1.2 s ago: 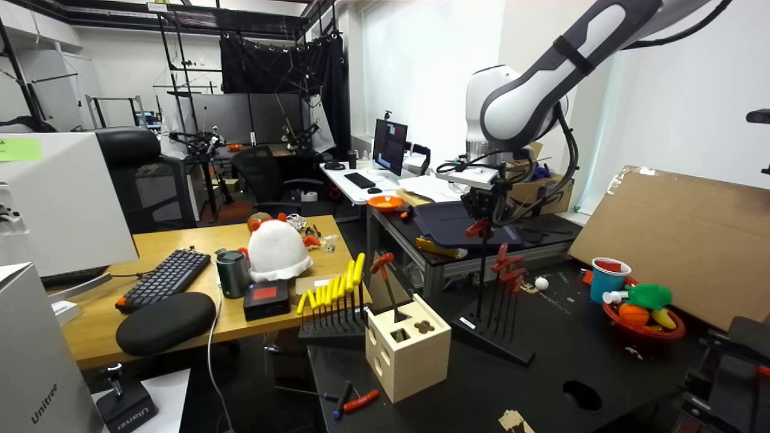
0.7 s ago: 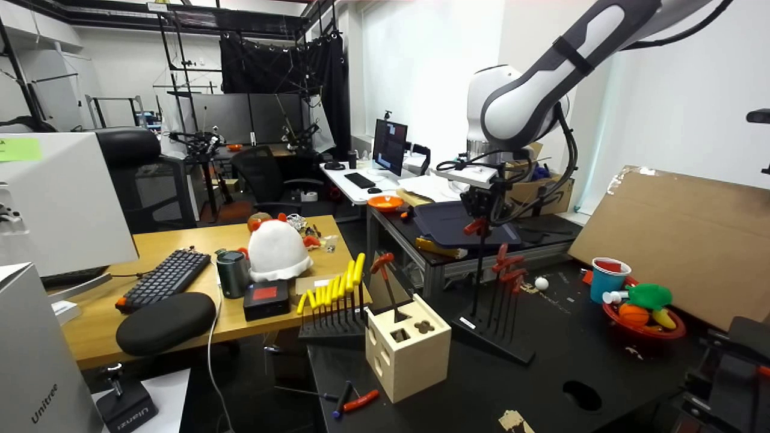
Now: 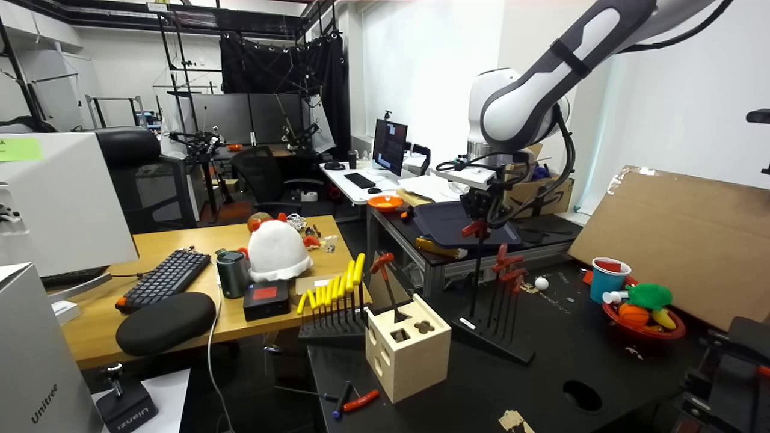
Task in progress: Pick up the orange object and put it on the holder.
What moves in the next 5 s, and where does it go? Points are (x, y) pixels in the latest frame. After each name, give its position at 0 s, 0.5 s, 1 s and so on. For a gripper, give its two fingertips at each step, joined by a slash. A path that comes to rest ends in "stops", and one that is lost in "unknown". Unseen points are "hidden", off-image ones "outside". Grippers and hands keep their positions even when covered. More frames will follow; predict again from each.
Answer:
gripper: (485, 239)/(479, 236) (484, 241)/(479, 238) (487, 240)/(482, 238) (489, 240)/(484, 238) (489, 241)/(483, 238) (489, 241)/(483, 238) (487, 241)/(481, 239) (486, 245)/(479, 243) (484, 246)/(478, 245) (494, 256)/(474, 251) (494, 253)/(463, 244)

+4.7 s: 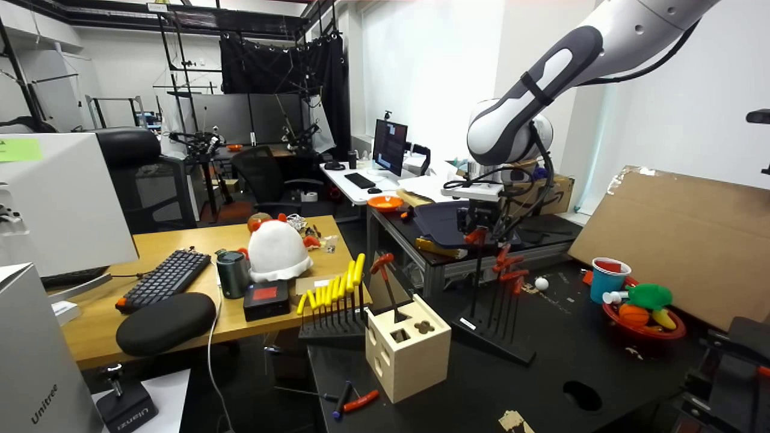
gripper: (496, 255)/(471, 249) (489, 251)/(457, 243) (478, 221)/(443, 215) (472, 186)/(436, 181) (468, 173)/(431, 168) (501, 161)/(455, 160) (547, 174)/(490, 179) (545, 177)/(489, 182) (549, 149)/(501, 154) (568, 140)/(527, 135) (615, 155)/(576, 152)

